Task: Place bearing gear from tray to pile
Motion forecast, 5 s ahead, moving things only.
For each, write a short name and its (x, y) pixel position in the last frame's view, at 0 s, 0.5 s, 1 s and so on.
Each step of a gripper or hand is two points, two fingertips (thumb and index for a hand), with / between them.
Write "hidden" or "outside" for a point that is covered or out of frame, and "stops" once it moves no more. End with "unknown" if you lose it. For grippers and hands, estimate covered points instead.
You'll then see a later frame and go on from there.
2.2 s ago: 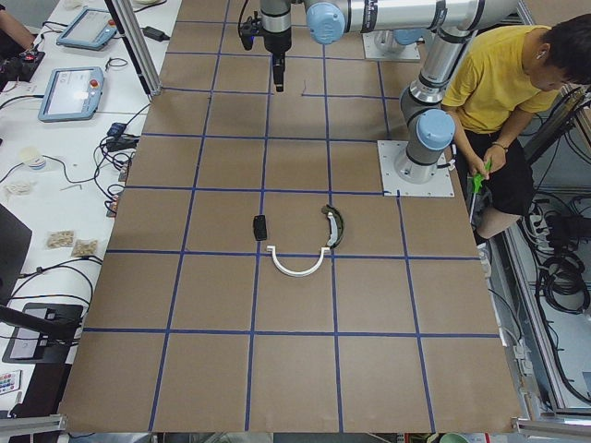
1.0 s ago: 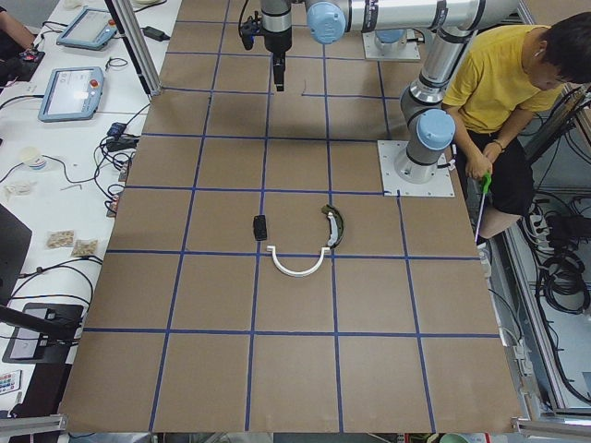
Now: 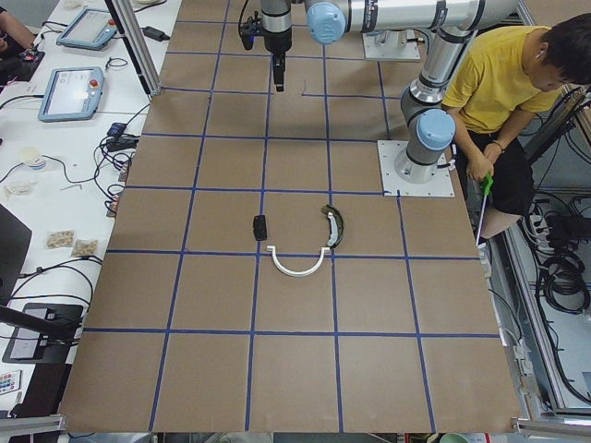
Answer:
robot's right gripper: outside outside outside outside outside outside outside outside outside (281, 40)/(280, 36) (292, 88)/(292, 85)

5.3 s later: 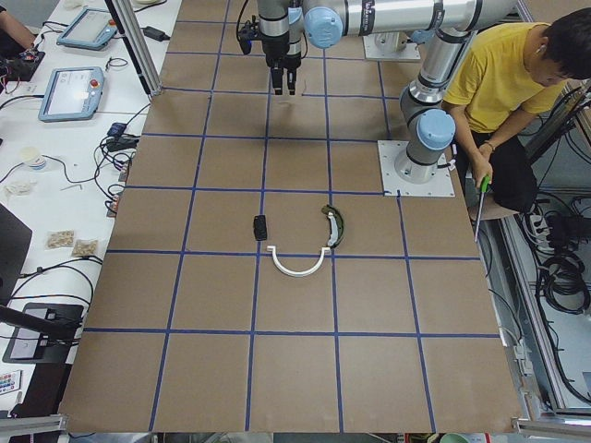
small black bearing gear: (292, 93) (288, 98) (288, 99) (288, 99) (288, 99) (288, 99) (288, 99) (288, 99) (288, 98) (287, 98) (277, 103)
hand on the left: (489, 179)/(480, 187) (487, 179)/(477, 188) (489, 179)/(479, 189) (491, 179)/(482, 189) (488, 177)/(479, 187) (485, 173)/(476, 183) (476, 158)/(468, 167) (470, 160)/(464, 168) (475, 163)/(469, 170) (484, 162)/(478, 168) (484, 159)/(479, 165)
robot's left gripper: (280, 96)/(280, 77) (278, 100)/(278, 82) (272, 97)/(274, 81) (273, 99)/(277, 84) (280, 107)/(283, 92) (283, 107)/(286, 95) (287, 107)/(289, 97) (287, 107)/(289, 97) (287, 107)/(289, 98) (287, 104)/(288, 101) (278, 106)/(279, 102)
robot's right gripper: (292, 93)/(292, 88) (270, 50)/(269, 36) outside outside outside outside outside outside outside outside outside

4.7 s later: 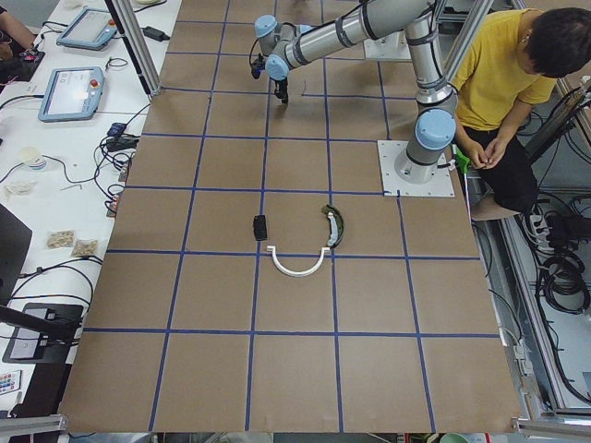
small black bearing gear: (286, 98) (274, 105) (266, 147) (275, 194) (283, 223) (285, 230) stops
small black bearing gear: hidden hidden hidden hidden (283, 62) (290, 97) (293, 107) stops
robot's left gripper: (285, 104)/(286, 100) (272, 112)/(272, 108) (264, 156)/(265, 152) (279, 203)/(279, 198) (283, 230)/(283, 224) (284, 235)/(285, 229) (287, 235)/(287, 229) (286, 239)/(287, 219) (259, 210)/(261, 188) (247, 142)/(250, 123) (269, 112)/(269, 95)
robot's right gripper: outside outside outside (274, 19)/(272, 17) (288, 73)/(287, 70) (293, 100)/(293, 98) (280, 94)/(281, 84) (264, 37)/(265, 24) outside outside outside

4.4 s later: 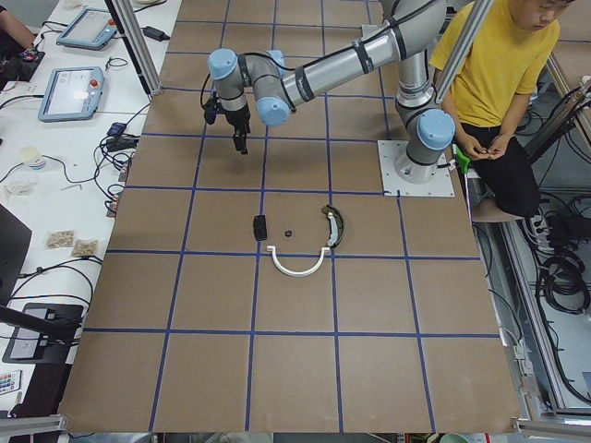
small black bearing gear: (294, 110) (294, 110) (294, 110) (294, 110) (294, 110) (294, 110) (289, 111) (283, 112) (281, 135) (281, 171) (281, 208)
robot's left gripper: (245, 157)/(248, 138) (263, 115)/(264, 98) (282, 112)/(282, 96) (289, 117)/(289, 102) (291, 117)/(291, 106) (292, 118)/(292, 108) (291, 115)/(291, 111) (282, 115)/(282, 111) (263, 140)/(263, 136) (262, 178)/(263, 174) (276, 211)/(276, 206)

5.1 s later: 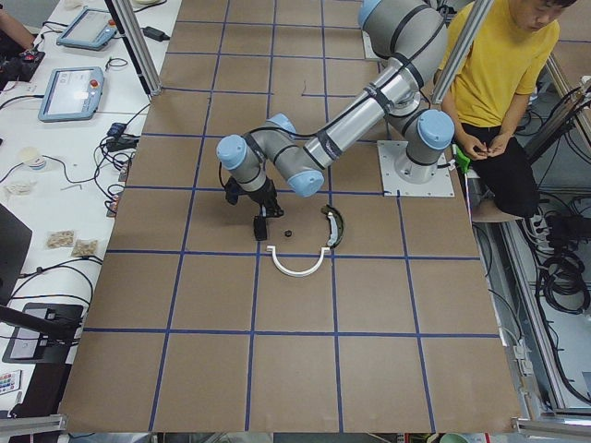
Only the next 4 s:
small black bearing gear: (281, 212) (285, 219) (288, 226) stops
hand on the left: (488, 150)/(485, 158) (490, 148)/(487, 155) (493, 140)/(490, 147) (511, 84)/(511, 84) (523, 48)/(525, 43) (506, 106)/(506, 108) (492, 151)/(491, 157) (490, 152)/(488, 157) (489, 152)/(486, 158)
robot's left gripper: (278, 215)/(278, 210) (285, 227)/(285, 221) (286, 229)/(286, 223) (286, 230)/(286, 221) (284, 231)/(285, 211) (262, 200)/(265, 178) (249, 140)/(254, 121) (265, 97)/(268, 78) (280, 85)/(281, 67)

